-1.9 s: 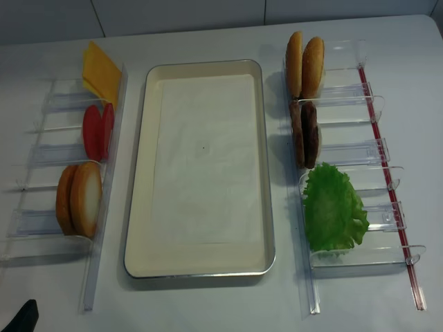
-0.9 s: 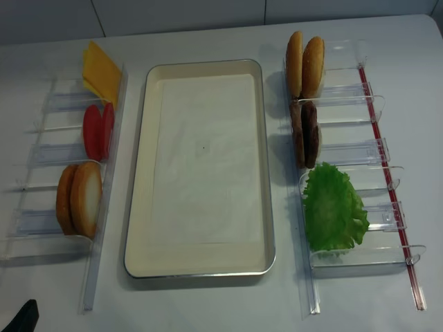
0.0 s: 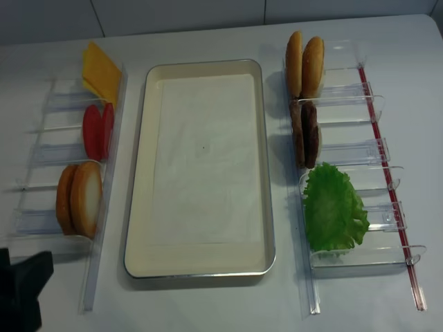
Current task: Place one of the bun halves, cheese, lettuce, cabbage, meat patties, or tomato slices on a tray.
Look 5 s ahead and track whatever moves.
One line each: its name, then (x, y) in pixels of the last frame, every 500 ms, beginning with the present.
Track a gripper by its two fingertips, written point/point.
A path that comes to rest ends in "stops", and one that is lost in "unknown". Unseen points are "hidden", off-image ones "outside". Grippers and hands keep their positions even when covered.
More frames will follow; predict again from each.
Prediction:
black robot gripper: (49, 252)/(6, 249) (68, 187)/(32, 188) (89, 194)/(52, 194) (94, 193)/(58, 193) (99, 193)/(64, 191) (102, 189)/(67, 188) (104, 185)/(69, 184) (105, 183)/(70, 182) (105, 184)/(71, 184) (103, 186)/(71, 185) (100, 190)/(71, 189)

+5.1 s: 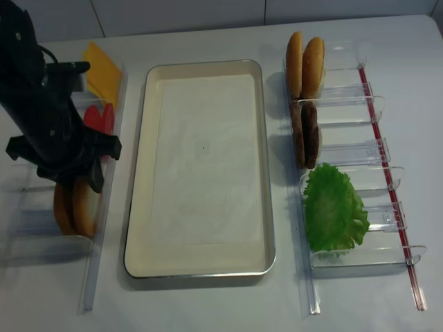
toasted bun half with pale cut face: (87, 201) (87, 199) (123, 187) (159, 175) (195, 163) (201, 179) (206, 181) (203, 186) (199, 190) stops
brown bun half: (67, 201) (69, 201) (73, 201) (77, 201) (81, 201) stops
black robot gripper: (99, 192)/(71, 190) (91, 191)/(71, 189) (123, 179)/(107, 179) (155, 166)/(142, 169) (187, 154)/(178, 159) (195, 169)/(185, 174) (199, 171)/(189, 177) (198, 173)/(185, 181) (193, 173)/(172, 185) (185, 175)/(162, 182) (123, 156)/(93, 154)

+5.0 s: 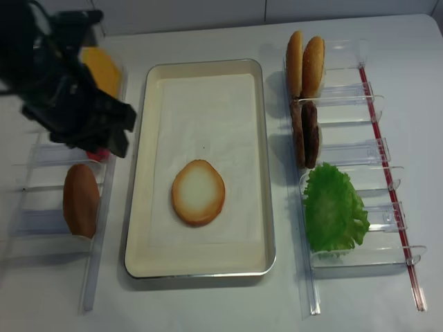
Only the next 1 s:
black robot gripper: (123, 156)/(93, 154) (73, 214)/(36, 213) (48, 286)/(15, 276)

